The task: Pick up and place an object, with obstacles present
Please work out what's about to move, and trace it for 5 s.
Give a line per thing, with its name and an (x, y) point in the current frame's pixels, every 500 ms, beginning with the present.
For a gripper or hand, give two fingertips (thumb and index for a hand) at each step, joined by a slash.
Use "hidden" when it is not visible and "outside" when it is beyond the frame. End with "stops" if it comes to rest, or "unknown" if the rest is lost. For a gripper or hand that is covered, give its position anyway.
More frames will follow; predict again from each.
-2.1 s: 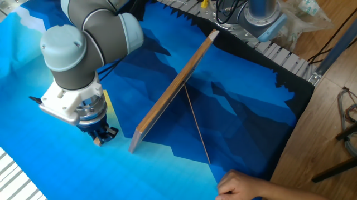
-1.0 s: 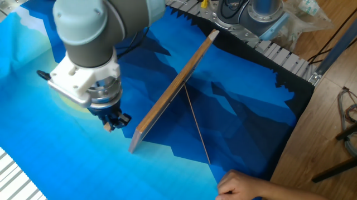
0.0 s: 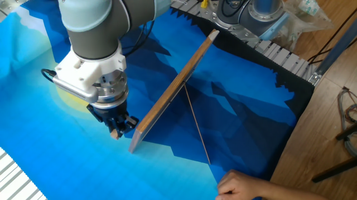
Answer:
small wooden block: (115, 134) (117, 128) (115, 122) (114, 122) (113, 129) (120, 124) (127, 120) (126, 126) (129, 123) (130, 114) (124, 107)
gripper: (118, 132)/(118, 132) (121, 125)/(120, 125) (122, 114)/(121, 113) (115, 123)/(115, 123) (114, 132)/(113, 132) (125, 119)/(125, 119) (131, 113)/(130, 113) (129, 121)/(128, 121) (133, 119)/(133, 119) (133, 110)/(133, 110) (127, 104)/(127, 104)

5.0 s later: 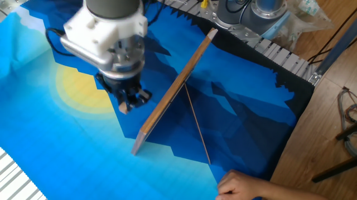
small wooden block: (124, 107) (131, 90) (140, 79) (143, 80) (154, 89) (176, 102) (197, 116) (190, 143) (181, 158) (176, 165) (176, 164)
gripper: (127, 104)/(127, 103) (127, 84)/(126, 84) (145, 74)/(144, 74) (147, 75)/(147, 75) (157, 77)/(157, 76) (188, 74)/(188, 74) (203, 107)/(202, 106) (194, 141)/(194, 140) (185, 156)/(185, 156) (181, 161)/(180, 161) (183, 160)/(176, 155)

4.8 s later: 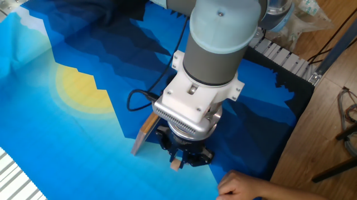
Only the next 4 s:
small wooden block: (176, 164) (178, 163) hidden hidden (199, 154) stops
human hand: (216, 199)/(220, 191) (216, 198)/(219, 191) (216, 198)/(219, 191) (216, 198)/(219, 191) (216, 198)/(219, 191) (216, 198)/(219, 191) (216, 199)/(219, 192) (216, 199)/(218, 193) (215, 199)/(214, 196)
gripper: (181, 161)/(180, 160) (187, 160)/(174, 152) (188, 157)/(177, 151) (186, 144)/(176, 139) (180, 112)/(169, 106) (162, 81)/(153, 77) (157, 71)/(150, 67) (157, 68)/(152, 65) (155, 66)/(150, 64)

